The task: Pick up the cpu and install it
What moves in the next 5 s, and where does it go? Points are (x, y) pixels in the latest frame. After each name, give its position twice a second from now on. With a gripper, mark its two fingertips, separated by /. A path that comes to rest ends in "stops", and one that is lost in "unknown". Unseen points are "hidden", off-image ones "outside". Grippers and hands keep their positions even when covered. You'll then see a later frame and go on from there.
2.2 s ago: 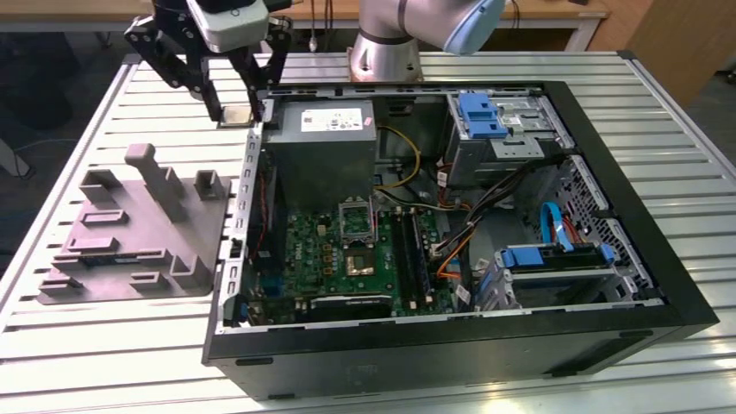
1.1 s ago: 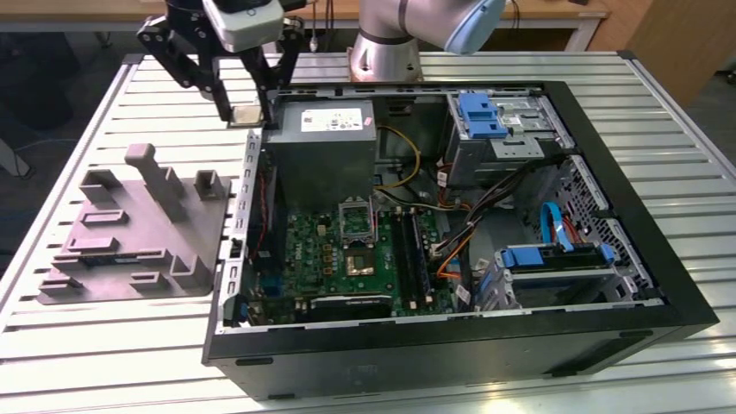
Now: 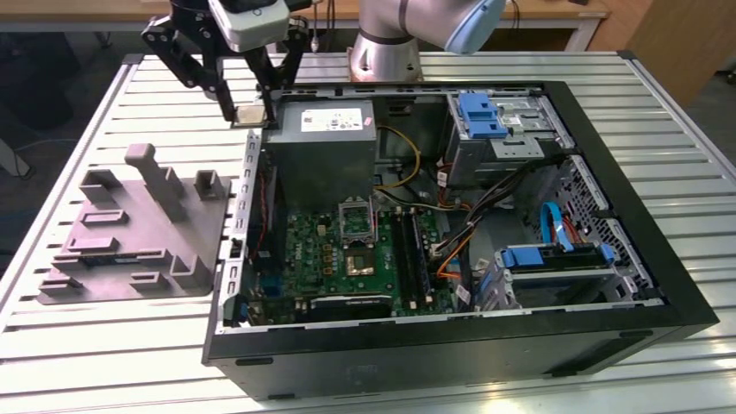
square silver CPU chip: (251, 115) (251, 115) (253, 115) (254, 115) (257, 115) (259, 115) (261, 115) (265, 115) (270, 115) (276, 114) (284, 114)
gripper: (272, 121)/(236, 122) (273, 121)/(237, 122) (274, 121)/(238, 122) (276, 121)/(240, 122) (280, 121)/(244, 122) (280, 121)/(245, 122) (283, 121)/(247, 122) (287, 121)/(251, 122) (291, 121)/(255, 122) (297, 120)/(261, 121) (304, 120)/(269, 121)

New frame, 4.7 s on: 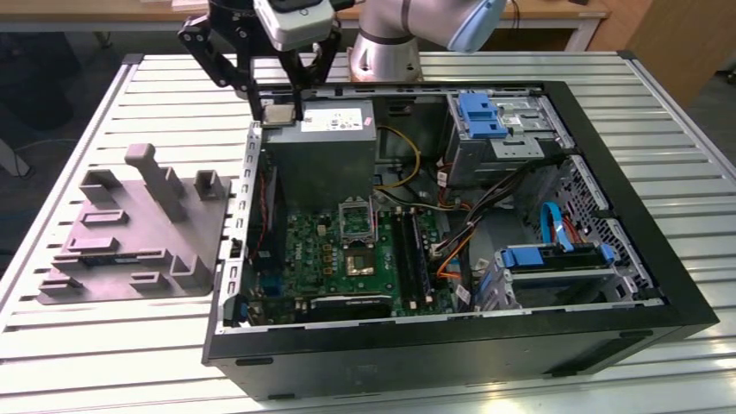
square silver CPU chip: (278, 114) (288, 114) (294, 114) (296, 114) (296, 116) (299, 116) (305, 116) stops
gripper: (299, 120)/(263, 121) (308, 120)/(273, 121) (316, 120)/(281, 121) (317, 120)/(282, 121) (317, 121)/(281, 122) (319, 122)/(284, 123) (325, 121)/(290, 122) stops

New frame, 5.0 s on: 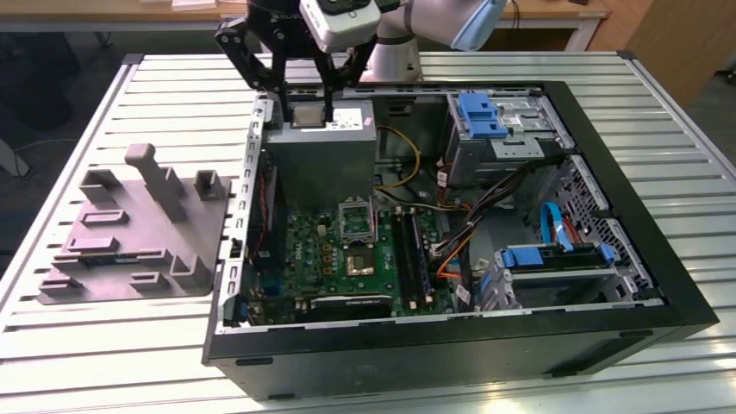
square silver CPU chip: (308, 116) (313, 116) (316, 116) (317, 116) (317, 120) (318, 124) (324, 124) (330, 124) (337, 124) (342, 125) (347, 125)
gripper: (329, 121)/(294, 122) (333, 121)/(298, 122) (338, 121)/(302, 122) (338, 121)/(303, 122) (338, 123)/(303, 124) (338, 129)/(302, 130) (343, 129)/(307, 130) (350, 128)/(314, 129) (357, 128)/(322, 129) (364, 128)/(328, 129) (372, 127)/(337, 129)

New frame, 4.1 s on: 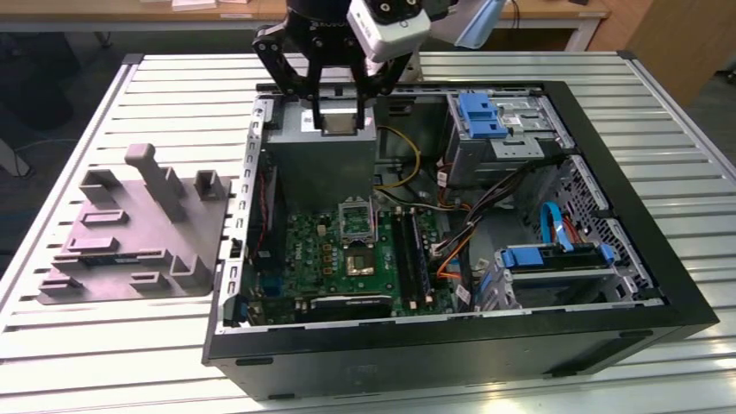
square silver CPU chip: (338, 124) (343, 125) (348, 125) (352, 126) (357, 126) (362, 127) (366, 129) stops
gripper: (358, 128)/(323, 129) (365, 128)/(330, 129) (374, 127)/(339, 129) (378, 127)/(342, 128) (378, 127)/(343, 128) (379, 133)/(343, 134) (385, 133)/(350, 135) stops

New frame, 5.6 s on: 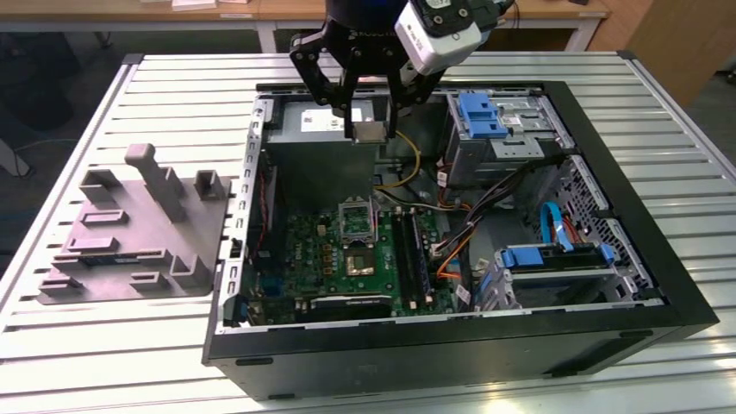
square silver CPU chip: (369, 132) (369, 134) (369, 137) (369, 139) (369, 141) (369, 146) (369, 151) (369, 157) (368, 163) (368, 169) (367, 175)
gripper: (390, 136)/(354, 137) (390, 136)/(354, 137) (390, 137)/(354, 138) (390, 141)/(354, 142) (390, 144)/(354, 145) (389, 150)/(354, 151) (389, 154)/(354, 156) (389, 160)/(354, 161) (388, 166)/(353, 167) (387, 171)/(353, 173) (387, 178)/(353, 179)

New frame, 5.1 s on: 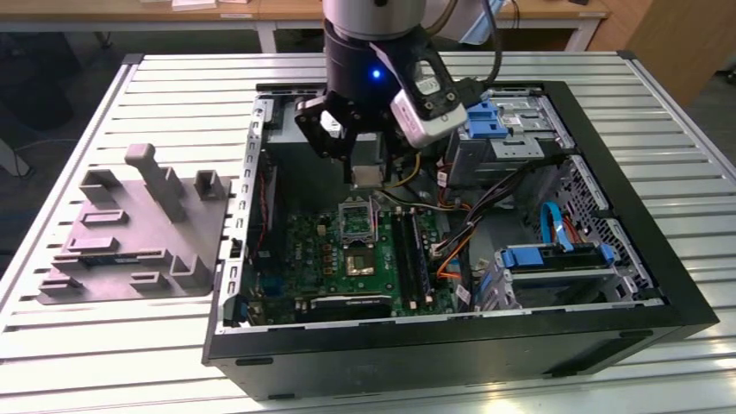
square silver CPU chip: (367, 176) (366, 180) (366, 183) (366, 187) (366, 189) (366, 189) (365, 193) (365, 198) (365, 204) (365, 210) (365, 217)
gripper: (387, 179)/(353, 181) (386, 185)/(353, 187) (385, 190)/(353, 192) (385, 192)/(353, 194) (385, 192)/(353, 194) (385, 192)/(353, 194) (384, 195)/(353, 197) (384, 201)/(353, 202) (384, 209)/(353, 211) (385, 214)/(354, 216) (385, 219)/(354, 221)

